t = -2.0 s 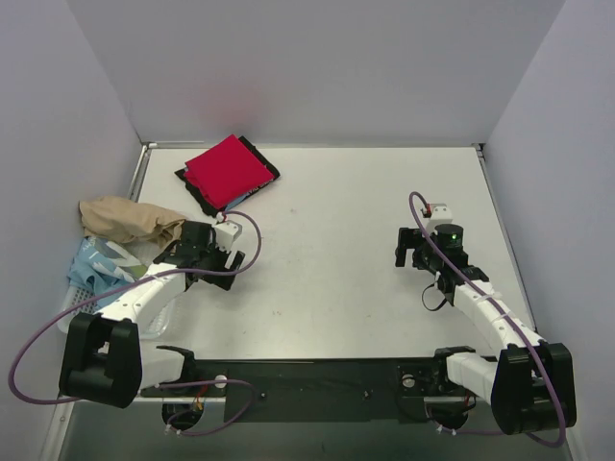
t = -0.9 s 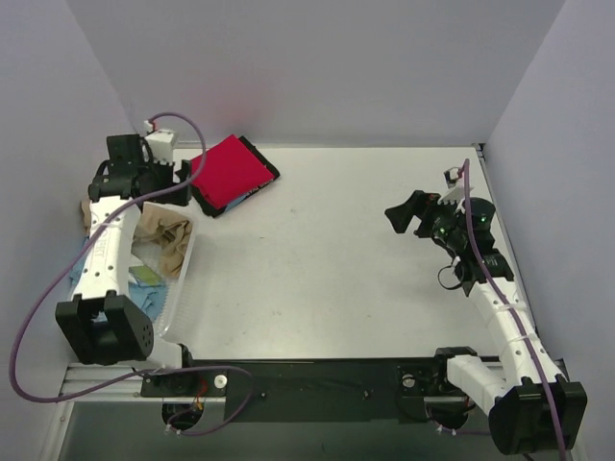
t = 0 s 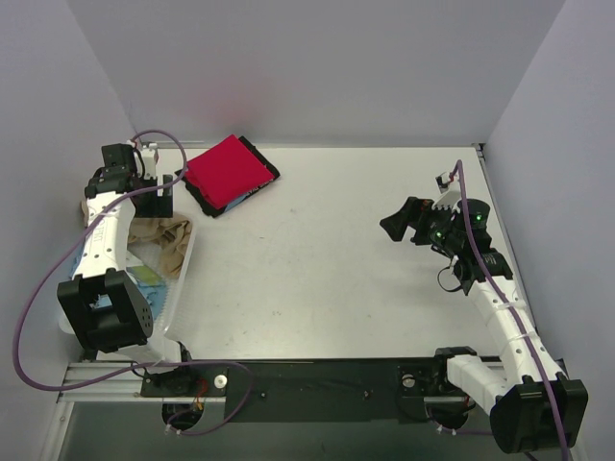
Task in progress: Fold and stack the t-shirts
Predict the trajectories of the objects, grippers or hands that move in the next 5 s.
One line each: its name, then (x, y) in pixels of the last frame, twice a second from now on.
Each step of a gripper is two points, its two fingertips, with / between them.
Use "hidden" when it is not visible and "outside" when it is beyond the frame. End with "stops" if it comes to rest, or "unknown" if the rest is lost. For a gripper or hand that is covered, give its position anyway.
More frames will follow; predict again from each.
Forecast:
tan t-shirt: (140, 234) (140, 234) (140, 234) (140, 234) (140, 234) (140, 234) (140, 238) (145, 219) (172, 150) (285, 265) (302, 279)
robot's left gripper: (137, 215)/(169, 214) (140, 214)/(169, 215) (203, 210)/(227, 222) (211, 202)/(239, 213) (210, 217)/(239, 225) (160, 223)/(191, 226) (156, 239)/(161, 240) (141, 195)/(141, 195) (149, 71)/(149, 71) (318, 169)/(318, 169) (347, 186)/(362, 208)
robot's right gripper: (381, 221)/(409, 221) (383, 220)/(412, 220) (429, 247)/(462, 259) (412, 241)/(446, 245) (412, 240)/(446, 243) (412, 240)/(446, 243) (412, 240)/(446, 244) (412, 240)/(446, 243) (411, 240)/(445, 244) (420, 187)/(459, 187) (393, 228)/(426, 229)

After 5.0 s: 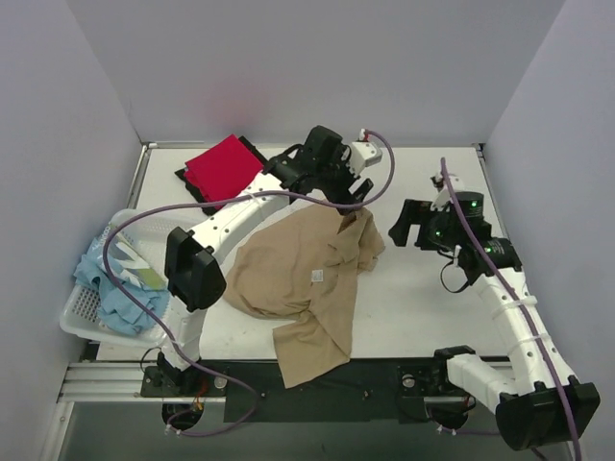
tan t-shirt: (303, 279) (303, 278) (303, 278) (313, 268) (338, 178) (335, 208) (333, 238) (349, 169) (357, 116) (366, 205) (365, 231)
robot's left gripper: (345, 184)/(361, 206) (248, 180)/(261, 196) (237, 258)/(243, 275) (246, 289)/(246, 309) (236, 149)/(236, 149) (191, 117)/(191, 117) (205, 144)/(205, 144) (243, 102)/(243, 102) (264, 78)/(264, 78) (286, 228)/(286, 234) (258, 260)/(257, 276)
robot's right gripper: (389, 232)/(422, 233) (336, 330)/(360, 310) (347, 328)/(350, 326) (361, 275)/(363, 274) (435, 137)/(438, 137) (490, 155)/(495, 154) (479, 154)/(483, 153) (457, 68)/(460, 68) (475, 78)/(477, 80) (457, 225)/(459, 229) (454, 242)/(473, 259)

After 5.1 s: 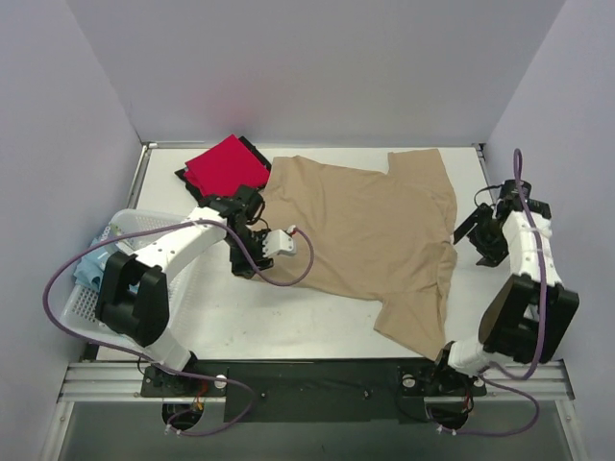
tan t-shirt: (365, 233) (365, 233) (364, 230) (359, 210) (367, 226) (375, 243) (376, 236) (370, 229) (364, 223) (358, 239) (354, 247)
robot's left gripper: (251, 262)/(251, 278) (239, 256)/(240, 277) (241, 265)/(241, 265) (237, 239)/(237, 239) (211, 157)/(211, 157) (206, 135)/(206, 135) (260, 73)/(260, 73) (256, 33)/(256, 33) (245, 211)/(245, 211) (221, 295)/(221, 295) (235, 256)/(235, 256)
robot's right gripper: (455, 244)/(476, 262) (427, 320)/(445, 343) (424, 332)/(426, 334) (458, 239)/(460, 241) (518, 180)/(520, 182) (561, 166)/(565, 169) (526, 74)/(529, 76) (584, 59)/(587, 62) (458, 255)/(460, 257) (421, 308)/(423, 310) (429, 269)/(431, 270)

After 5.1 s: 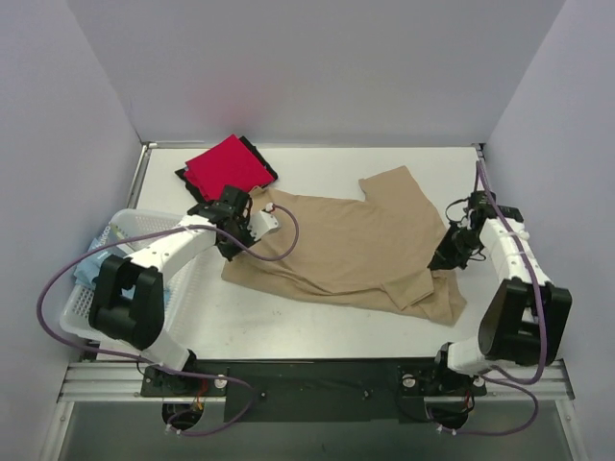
tan t-shirt: (354, 248) (353, 244) (353, 242) (353, 241) (353, 241) (354, 247) (357, 264) (357, 270) stops
robot's left gripper: (234, 254)/(234, 254) (226, 247)/(226, 247) (227, 241)/(230, 245) (228, 205)/(232, 211) (233, 264)/(235, 276) (233, 265)/(233, 265) (233, 313)/(234, 321) (243, 281)/(246, 295) (243, 284)/(243, 284) (246, 268)/(252, 282) (340, 249)/(343, 265)
robot's right gripper: (428, 266)/(430, 268) (429, 253)/(432, 254) (427, 248)/(432, 250) (443, 240)/(463, 254) (442, 298)/(453, 316) (461, 305)/(462, 308) (476, 310)/(480, 318) (470, 274)/(475, 279) (429, 299)/(431, 300) (411, 270)/(413, 272) (413, 235)/(415, 236)

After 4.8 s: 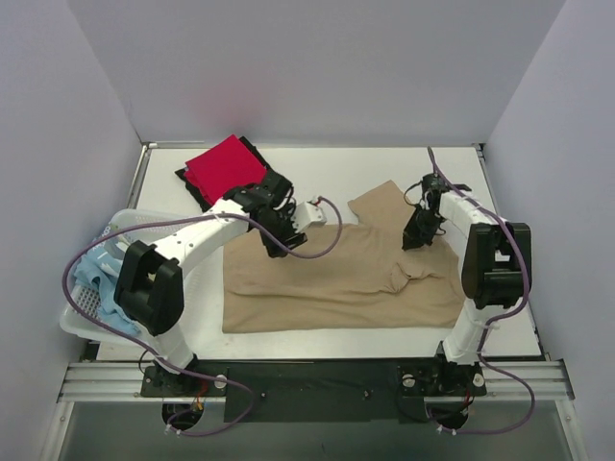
robot's left gripper: (281, 239)/(286, 257) (366, 261)/(374, 274) (382, 269)/(394, 281) (391, 283)/(391, 283) (382, 266)/(382, 266) (367, 256)/(371, 261) (373, 239)/(373, 239) (375, 264)/(375, 264) (346, 227)/(352, 239) (245, 198)/(256, 208) (219, 217)/(229, 227)
robot's right gripper: (403, 248)/(405, 249) (426, 275)/(434, 281) (411, 273)/(421, 287) (413, 275)/(414, 277) (427, 248)/(428, 251) (428, 244)/(431, 249) (439, 238)/(441, 240) (424, 255)/(426, 257) (423, 194)/(440, 205) (390, 174)/(410, 181) (378, 184)/(396, 190)

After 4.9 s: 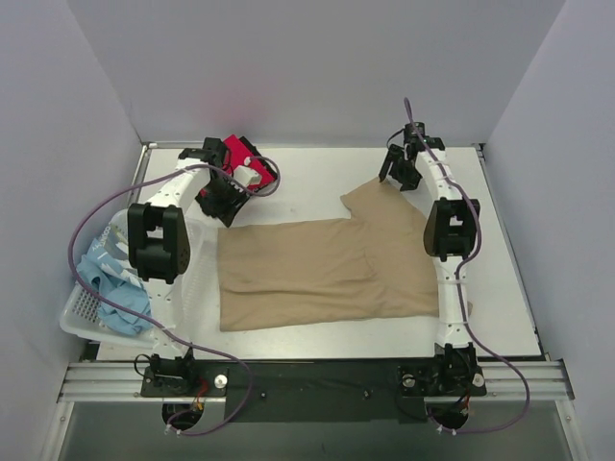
tan t-shirt: (347, 264) (346, 265) (346, 265) (344, 272) (343, 281) (344, 284) (345, 285) (345, 286) stops
robot's left gripper: (220, 216)/(230, 226) (217, 221)/(225, 232) (230, 227)/(235, 234) (234, 223)/(234, 223) (226, 266)/(226, 266) (227, 264)/(227, 264) (227, 265)/(228, 269) (239, 263)/(239, 263) (238, 280)/(238, 280) (235, 277)/(235, 277) (228, 249)/(235, 263)
robot's right gripper: (380, 182)/(399, 189) (383, 193)/(385, 194) (395, 197)/(397, 198) (422, 216)/(424, 217) (429, 262)/(432, 263) (431, 269)/(433, 271) (435, 272)/(439, 275) (417, 252)/(420, 253) (362, 272)/(365, 272) (373, 271)/(376, 271) (438, 244)/(449, 250)

